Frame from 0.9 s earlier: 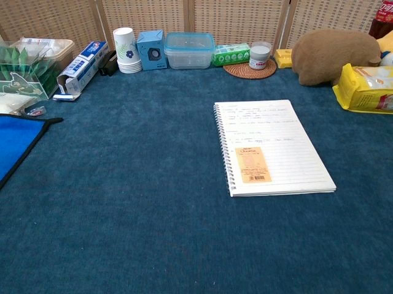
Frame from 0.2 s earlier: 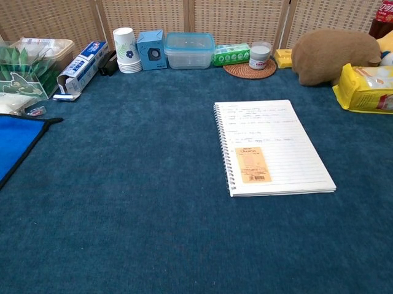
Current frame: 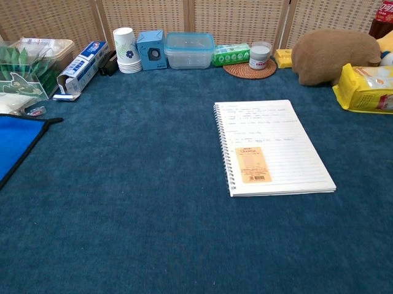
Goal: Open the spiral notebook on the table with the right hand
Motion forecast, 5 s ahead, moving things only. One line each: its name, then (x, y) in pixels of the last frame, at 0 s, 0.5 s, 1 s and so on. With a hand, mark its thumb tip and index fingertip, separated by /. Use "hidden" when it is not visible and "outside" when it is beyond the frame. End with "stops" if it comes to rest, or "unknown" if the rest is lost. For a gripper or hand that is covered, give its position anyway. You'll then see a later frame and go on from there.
white spiral notebook: (269, 148) (269, 148) (269, 148) (269, 148) (268, 147) (265, 146) (261, 143) (253, 139) (241, 136) (229, 136) (221, 135)
right robot hand: outside (392, 181)/(371, 111) (371, 192)/(346, 125) (354, 193)/(330, 128) (343, 190)/(318, 126) (333, 187)/(310, 123) (318, 180)/(297, 114) (298, 157)/(274, 88) (269, 133)/(242, 59) (229, 114)/(203, 37) (194, 95)/(168, 15)

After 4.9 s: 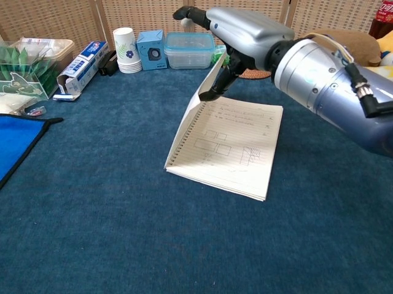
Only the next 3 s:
white spiral notebook: (223, 136) (209, 129) (195, 138) (193, 140) stops
right robot hand: (200, 97)/(174, 17) (171, 85)/(147, 7) (157, 90)/(134, 15) (222, 87)/(201, 12) (332, 96)/(317, 15) outside outside

